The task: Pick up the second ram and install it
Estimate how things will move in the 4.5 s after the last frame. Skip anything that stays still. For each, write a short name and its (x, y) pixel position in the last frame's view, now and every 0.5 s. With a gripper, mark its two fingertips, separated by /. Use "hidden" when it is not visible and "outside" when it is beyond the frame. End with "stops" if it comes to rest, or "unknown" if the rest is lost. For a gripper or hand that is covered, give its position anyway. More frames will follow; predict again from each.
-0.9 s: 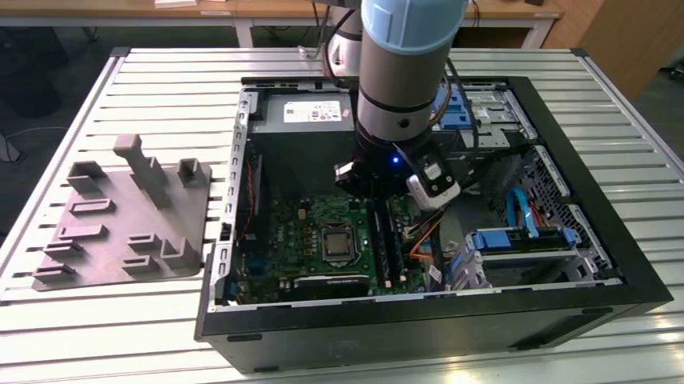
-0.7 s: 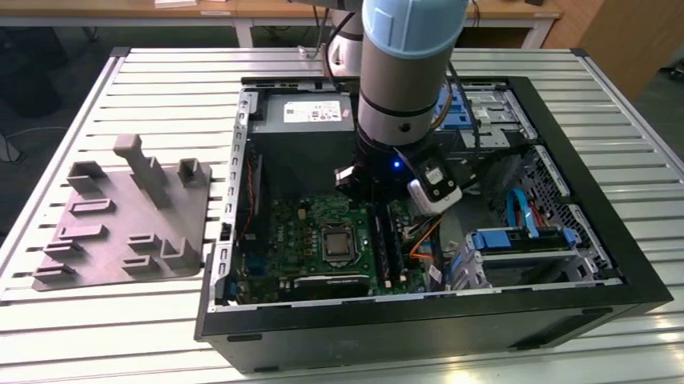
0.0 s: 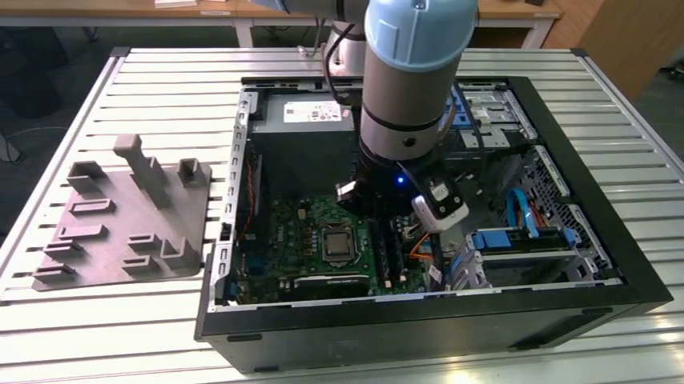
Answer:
gripper: (384, 229)/(383, 229) (386, 240)/(385, 240) (387, 249)/(386, 249) (386, 251)/(386, 251) (386, 251)/(386, 251) (387, 248)/(387, 248) (388, 244)/(388, 244) (387, 239)/(387, 239) (385, 227)/(385, 228) (384, 220)/(384, 220)

